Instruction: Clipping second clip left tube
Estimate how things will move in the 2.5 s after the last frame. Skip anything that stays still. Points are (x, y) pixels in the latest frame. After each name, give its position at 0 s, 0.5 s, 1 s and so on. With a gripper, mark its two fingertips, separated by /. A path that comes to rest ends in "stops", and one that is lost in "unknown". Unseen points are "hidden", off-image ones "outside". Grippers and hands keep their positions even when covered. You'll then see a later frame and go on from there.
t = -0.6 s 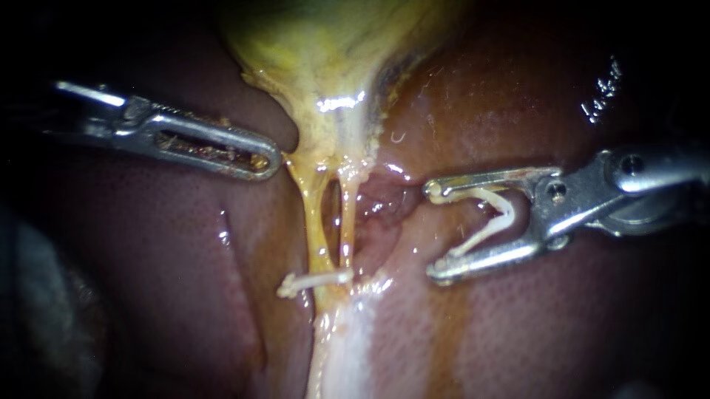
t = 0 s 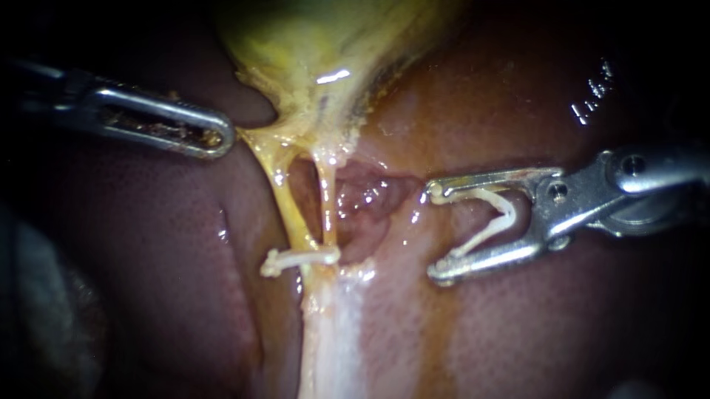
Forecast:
open white surgical clip: (484, 221) (407, 231) (355, 241) (349, 242) (330, 258) (310, 275)
closed white surgical clip: (300, 259) (298, 257) (300, 260) (303, 260) (297, 269) (291, 278)
right gripper: (428, 191)/(430, 274) (358, 202)/(345, 280) (312, 218)/(294, 286) (312, 222)/(296, 283) (287, 236)/(273, 302) (262, 251)/(249, 321)

